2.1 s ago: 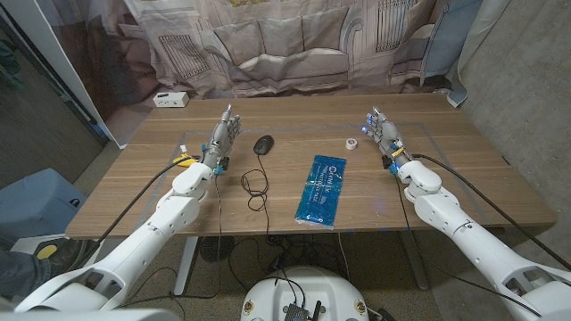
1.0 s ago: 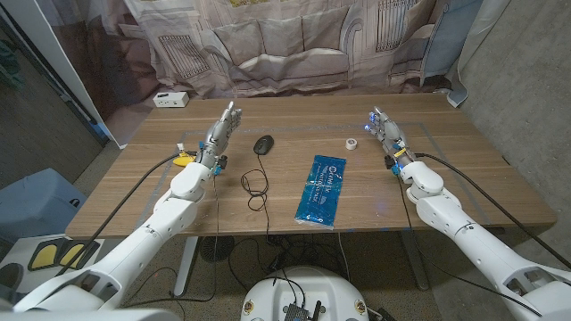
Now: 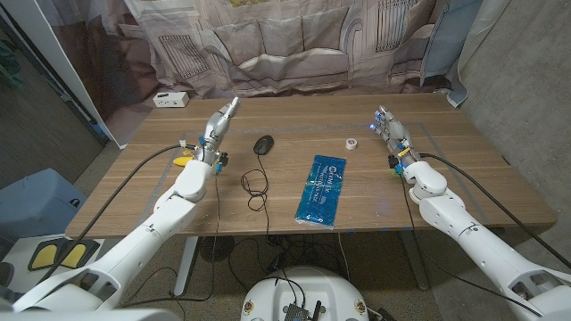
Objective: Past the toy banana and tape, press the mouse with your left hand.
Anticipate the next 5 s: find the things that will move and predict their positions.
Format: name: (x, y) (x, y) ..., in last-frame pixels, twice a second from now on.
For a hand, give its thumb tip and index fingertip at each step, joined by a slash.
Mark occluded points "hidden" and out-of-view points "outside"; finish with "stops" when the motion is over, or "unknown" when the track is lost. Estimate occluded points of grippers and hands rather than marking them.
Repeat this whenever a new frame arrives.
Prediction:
left robot hand: (236, 98)/(238, 103) (247, 103)/(241, 102) (257, 110)/(247, 104) (265, 116)/(251, 104) (269, 121)/(253, 107) (271, 125)/(255, 113) (272, 127)/(255, 117) (274, 131)/(255, 118) (276, 135)/(255, 117) (278, 138)/(255, 115) (280, 142)/(257, 117)

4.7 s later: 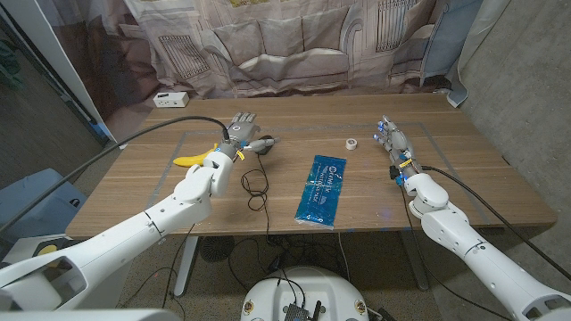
left robot hand: (278, 140)/(255, 115) (281, 143)/(258, 119) (283, 147)/(260, 123) (284, 149)/(261, 126) (284, 152)/(261, 128) (284, 153)/(261, 130) (284, 154)/(261, 131) stops

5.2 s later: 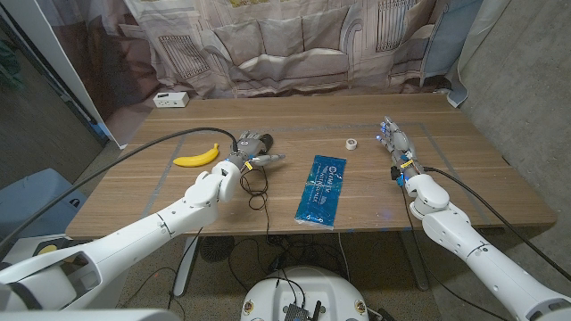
left robot hand: (284, 157)/(263, 135) (284, 156)/(263, 135) (285, 153)/(264, 131) (285, 152)/(262, 129) (284, 150)/(266, 129) (282, 146)/(265, 126) (279, 139)/(262, 123) (277, 132)/(260, 119) (273, 124)/(259, 116) (267, 117)/(255, 113) (261, 110)/(251, 110)

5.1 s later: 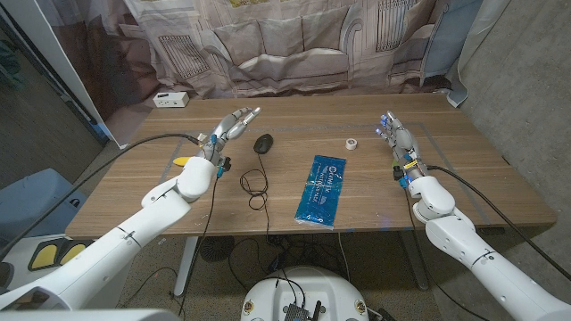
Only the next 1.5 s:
left robot hand: (260, 109)/(251, 110) (249, 105)/(247, 109) (239, 102)/(242, 108) (231, 99)/(239, 107)

